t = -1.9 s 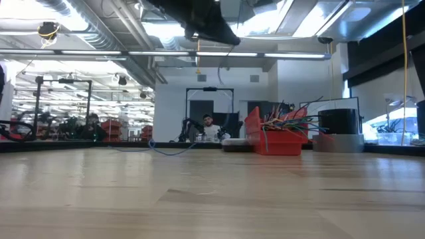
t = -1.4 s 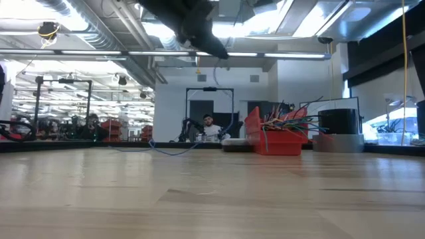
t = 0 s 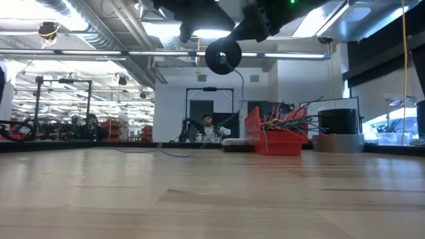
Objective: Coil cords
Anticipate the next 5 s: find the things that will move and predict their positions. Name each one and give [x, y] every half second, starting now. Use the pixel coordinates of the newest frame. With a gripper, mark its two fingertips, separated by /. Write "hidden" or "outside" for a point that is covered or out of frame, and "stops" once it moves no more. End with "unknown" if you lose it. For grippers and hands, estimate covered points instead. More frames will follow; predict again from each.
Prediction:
black wire spool: [223, 56] [230, 35] [194, 136] [176, 138] [179, 138] [183, 138] [179, 138] [184, 136] [196, 100] [207, 57] [219, 13]
blue wire: [203, 135] [213, 133] [209, 126] [203, 143] [207, 144] [208, 144] [211, 144] [212, 144] [213, 141] [213, 136] [214, 132]
robot's left gripper: [233, 29]/[233, 28] [241, 49]/[241, 49] [239, 54]/[239, 54] [221, 72]/[223, 70] [166, 100]/[167, 99] [169, 121]/[172, 120] [171, 126]/[173, 125] [173, 129]/[173, 129] [175, 111]/[175, 111] [202, 32]/[202, 32] [207, 13]/[207, 13]
robot's right gripper: [229, 39]/[229, 39] [232, 13]/[232, 13] outside [250, 41]/[253, 39] [251, 75]/[250, 74] [245, 92]/[246, 89] [246, 93]/[247, 90] [246, 93]/[246, 90] [251, 85]/[251, 83] [258, 1]/[258, 6] [245, 22]/[244, 26]

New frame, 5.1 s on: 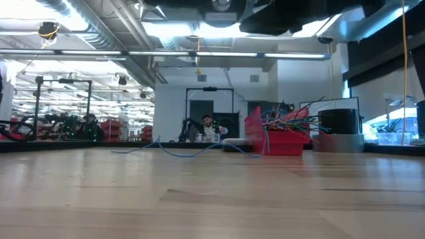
black wire spool: [222, 4] [223, 5] [224, 6] [227, 9] [236, 22] [243, 17] [243, 18] [243, 20] [246, 17] [250, 14] [253, 9]
blue wire: [214, 131] [213, 128] [212, 126] [212, 126] [213, 127] [216, 126] [216, 127] [215, 127] [201, 121] [184, 114] [174, 112]
robot's left gripper: [209, 6]/[209, 6] [207, 7]/[207, 7] [211, 10]/[211, 10] [212, 10]/[211, 9] [196, 23]/[195, 19] [211, 43]/[213, 40] [226, 70]/[230, 70] [230, 71]/[231, 71] [203, 24]/[203, 24] [165, 28]/[165, 28] [159, 35]/[159, 35]
robot's right gripper: [241, 25]/[239, 28] [242, 5]/[237, 12] [235, 10]/[233, 12] [234, 11]/[234, 11] [252, 18]/[252, 18] [255, 16]/[255, 16] [255, 16]/[255, 16] [254, 17]/[254, 17] [256, 22]/[256, 22] [258, 25]/[258, 25] outside

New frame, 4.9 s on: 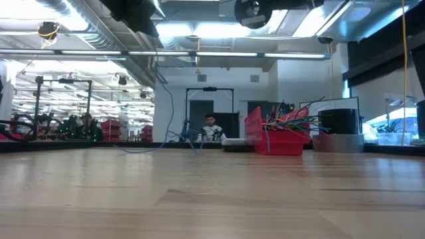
black wire spool: [253, 9] hidden hidden hidden [216, 29] [216, 39] [219, 48] [212, 26] [212, 4] [212, 4] [211, 9]
blue wire: [173, 110] [179, 119] [199, 128] [217, 131] [220, 132] [219, 131] [208, 130] [186, 127] [188, 128] [186, 128] [182, 126]
robot's left gripper: [158, 33]/[158, 33] [175, 47]/[175, 47] [225, 60]/[225, 60] [258, 43]/[258, 43] [262, 9]/[262, 8] [239, 14]/[239, 14] [208, 11]/[208, 11] [167, 47]/[167, 47] [194, 46]/[194, 46] [188, 55]/[189, 54] [178, 8]/[178, 5]
robot's right gripper: [266, 7]/[266, 7] outside outside outside [228, 13]/[228, 13] [228, 34]/[228, 33] [231, 41]/[231, 41] [225, 22]/[225, 22] outside outside [222, 1]/[222, 1]

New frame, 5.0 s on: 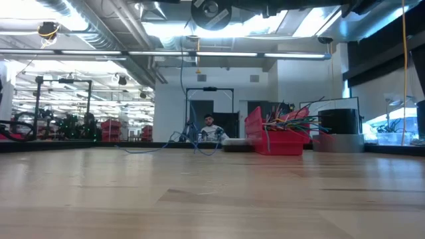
black wire spool: [211, 9] [212, 9] [215, 10] [209, 9] [216, 0] [215, 0] [208, 1] [206, 19] [214, 30] [220, 27] [224, 16]
blue wire: [182, 125] [182, 125] [182, 125] [180, 123] [185, 123] [186, 124] [203, 126] [208, 125] [206, 125] [204, 125] [205, 129]
robot's left gripper: [181, 4]/[181, 1] [201, 11]/[202, 9] [202, 9]/[202, 8] [196, 6]/[196, 6] outside outside outside [190, 12]/[190, 12] [201, 26]/[201, 26] [206, 28]/[206, 28] [208, 21]/[208, 21]
robot's right gripper: [222, 0]/[222, 0] outside [222, 1]/[222, 1] [253, 17]/[256, 21] [200, 51]/[206, 53] [190, 67]/[193, 67] [234, 55]/[234, 55] [242, 25]/[242, 25] [229, 11]/[229, 11] [204, 18]/[204, 18] [209, 46]/[214, 47]

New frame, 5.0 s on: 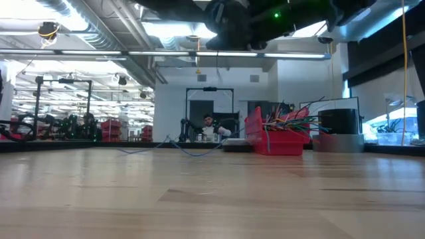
black wire spool: [224, 17] [225, 14] [225, 11] [226, 8] [226, 5] [227, 3] [228, 2] [230, 3] [228, 15] [231, 24] [234, 33]
blue wire: [205, 129] [205, 127] [206, 124] [204, 123] [202, 122] [200, 122] [198, 121] [197, 121] [197, 124] [199, 126] [201, 127]
robot's left gripper: [208, 21]/[208, 21] [208, 14]/[208, 14] [207, 15]/[207, 15] outside outside outside [213, 0]/[213, 0] [213, 2]/[213, 2] [195, 10]/[196, 10] [189, 35]/[192, 36] [203, 74]/[206, 77]
robot's right gripper: [209, 45]/[213, 46] [226, 39]/[231, 39] [223, 43]/[223, 43] [218, 58]/[218, 58] [247, 40]/[251, 35] outside outside outside [239, 4]/[239, 4] [251, 32]/[251, 32] [250, 32]/[250, 32]

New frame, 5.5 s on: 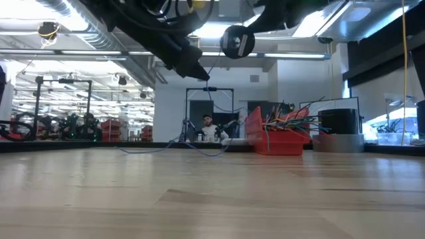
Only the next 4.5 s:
black wire spool: [237, 42] [230, 35] [234, 40] [235, 40] [235, 40] [230, 35] [207, 42] [214, 61] [218, 57] [216, 69]
blue wire: [203, 129] [203, 129] [203, 129] [203, 129] [203, 129] [203, 129] [205, 129] [207, 129] [196, 139] [192, 139]
robot's left gripper: [206, 77]/[206, 77] [207, 91]/[208, 91] [213, 102]/[215, 102] [209, 110]/[211, 109] [214, 105]/[216, 104] [217, 105]/[217, 105] [221, 100]/[221, 100] [228, 91]/[228, 91] [189, 125]/[190, 127] [195, 55]/[195, 53]
robot's right gripper: [248, 31]/[248, 31] [241, 25]/[241, 25] [245, 30]/[245, 30] [245, 29]/[245, 29] [245, 30]/[245, 30] [240, 25]/[240, 25] [221, 35]/[221, 35] [227, 51]/[227, 51] [231, 47]/[231, 47] [224, 57]/[224, 57]

